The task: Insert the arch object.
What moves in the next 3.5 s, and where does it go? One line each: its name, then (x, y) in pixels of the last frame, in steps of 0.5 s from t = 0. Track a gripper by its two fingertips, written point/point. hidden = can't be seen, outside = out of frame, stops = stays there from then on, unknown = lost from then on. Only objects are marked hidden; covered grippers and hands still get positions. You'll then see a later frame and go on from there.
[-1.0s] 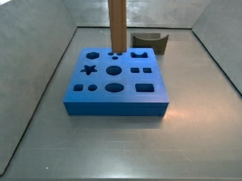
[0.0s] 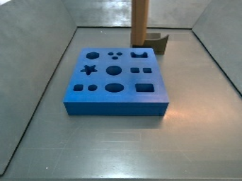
brown arch peg: (140, 18) (146, 20) (144, 24) (144, 26) (144, 27) (144, 28) (140, 31) (138, 36)
robot gripper: outside outside (152, 8)/(143, 5) (149, 15)/(143, 11) (147, 16)/(145, 12) (146, 16)/(145, 13) (141, 20)/(141, 16) (140, 26)/(139, 22)

